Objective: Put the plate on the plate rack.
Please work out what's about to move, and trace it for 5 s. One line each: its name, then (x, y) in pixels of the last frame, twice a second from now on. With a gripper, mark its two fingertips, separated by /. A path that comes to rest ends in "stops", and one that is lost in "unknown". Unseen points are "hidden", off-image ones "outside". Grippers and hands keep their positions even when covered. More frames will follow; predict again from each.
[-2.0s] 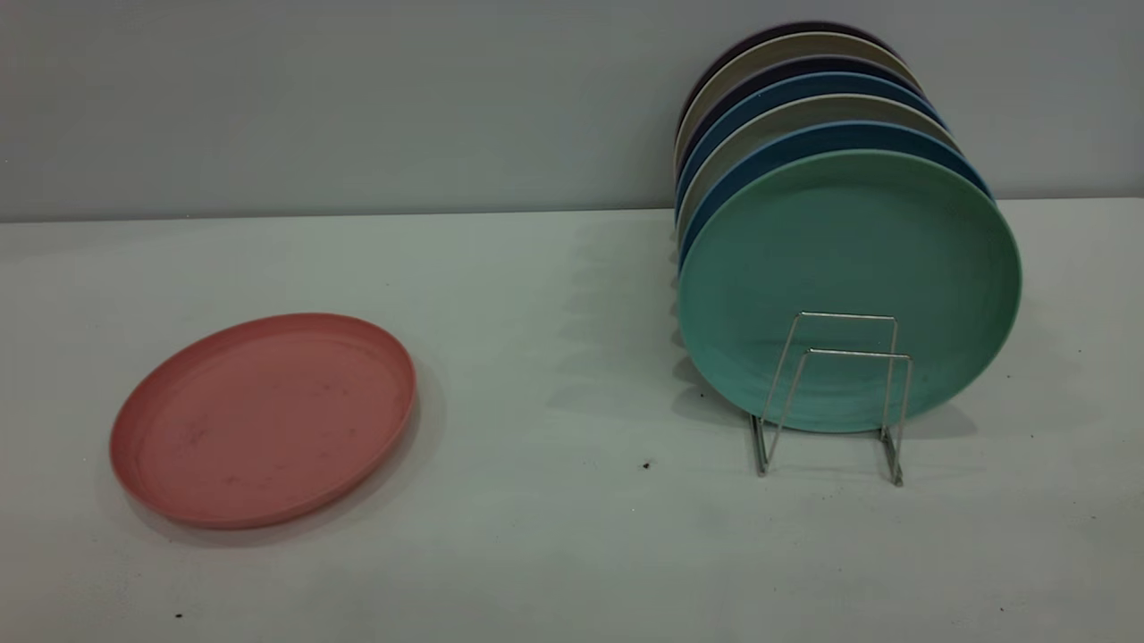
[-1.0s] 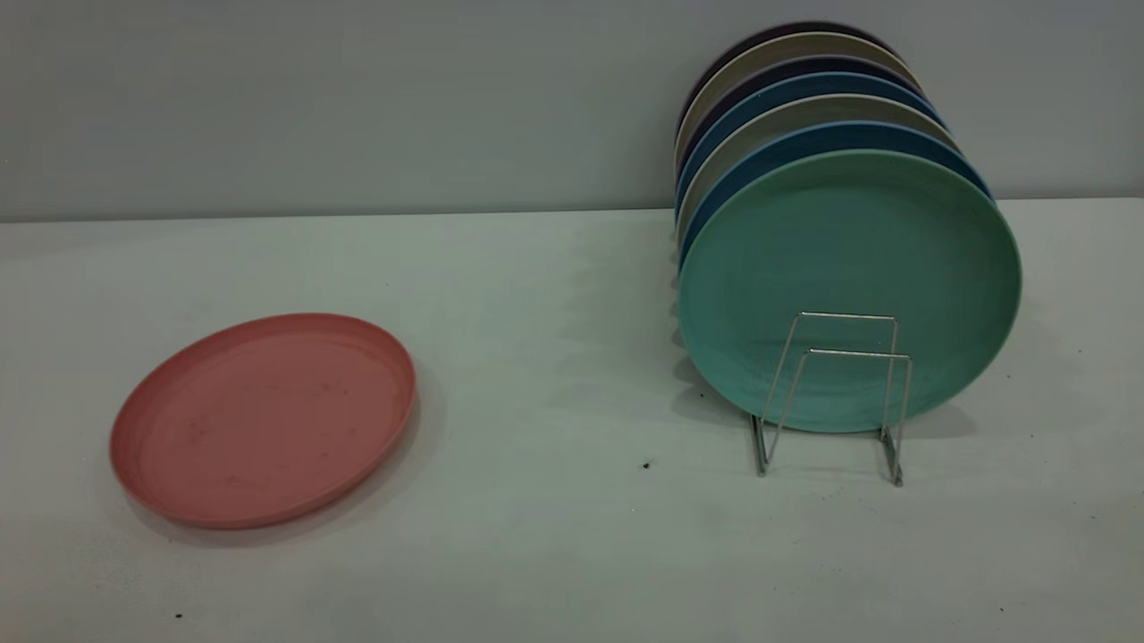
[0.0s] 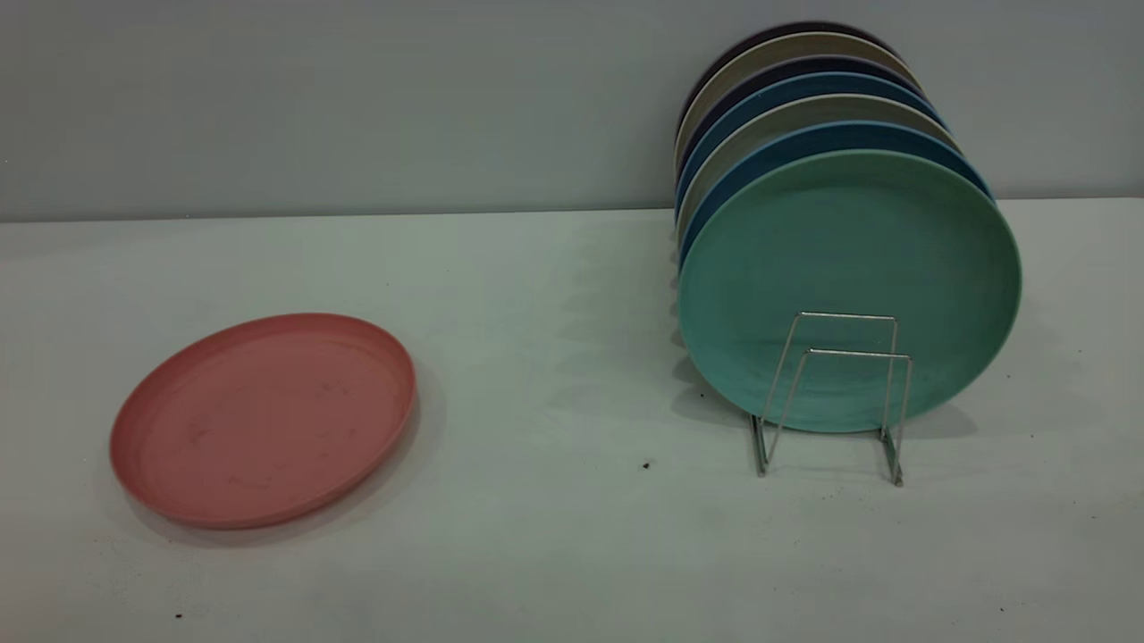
pink plate: (265, 422) (265, 422) (265, 422) (265, 422) (265, 422) (265, 422) (265, 422) (274, 424) (324, 438) (436, 455) (543, 450)
robot's left gripper: outside outside outside (108, 371)/(148, 348) (56, 422)/(89, 389) (96, 509)/(127, 473) (124, 510)/(150, 475) (147, 492)/(150, 489) (179, 487)/(180, 486) (296, 463)/(297, 462) (375, 445)/(377, 444)
robot's right gripper: outside outside outside outside outside outside outside outside outside (1121, 363)/outside (956, 398)/(997, 417)

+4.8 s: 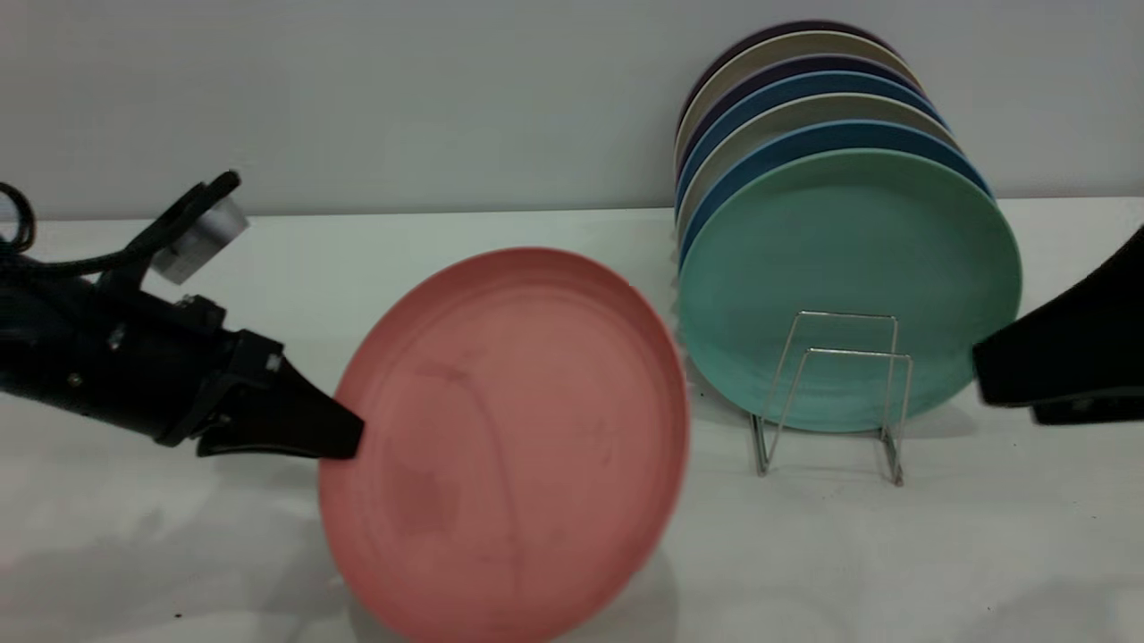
pink plate: (504, 448) (624, 452) (705, 449) (786, 445) (902, 501) (926, 457) (930, 376) (949, 292) (968, 208) (946, 211) (922, 217)
robot's left gripper: (350, 439)/(351, 439) (453, 450)/(454, 450) (514, 462)/(516, 461) (579, 443)/(581, 442) (489, 401)/(500, 391) (330, 378)/(347, 351) (311, 401)/(333, 378) (278, 441)/(305, 422) (277, 444)/(304, 424) stops
robot's right gripper: (993, 371)/(1037, 391) (915, 436)/(951, 454) (882, 426)/(916, 441) (876, 462)/(901, 466) (984, 514)/(999, 513) (1002, 485)/(1016, 479) (1033, 364)/(1046, 354) (1068, 305)/(1073, 286) (1071, 164)/(1074, 144) (1018, 155)/(1021, 136) (989, 177)/(993, 160)

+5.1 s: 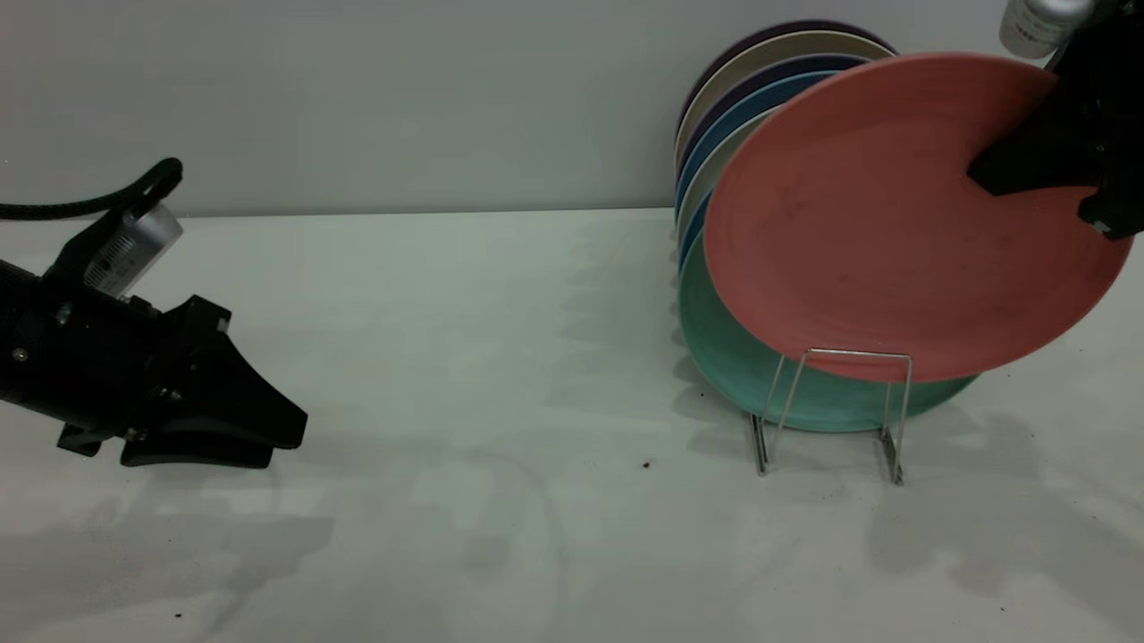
pink plate: (919, 218) (872, 296) (851, 331) stops
robot's left gripper: (271, 446)/(299, 428) (270, 446)/(298, 428) (270, 446)/(298, 428) (186, 472)/(223, 458) outside/(28, 400) outside outside outside outside outside outside
robot's right gripper: (987, 173)/(992, 157) (958, 185)/(965, 160) (943, 172)/(958, 139) (944, 178)/(979, 179) outside outside outside outside outside outside outside

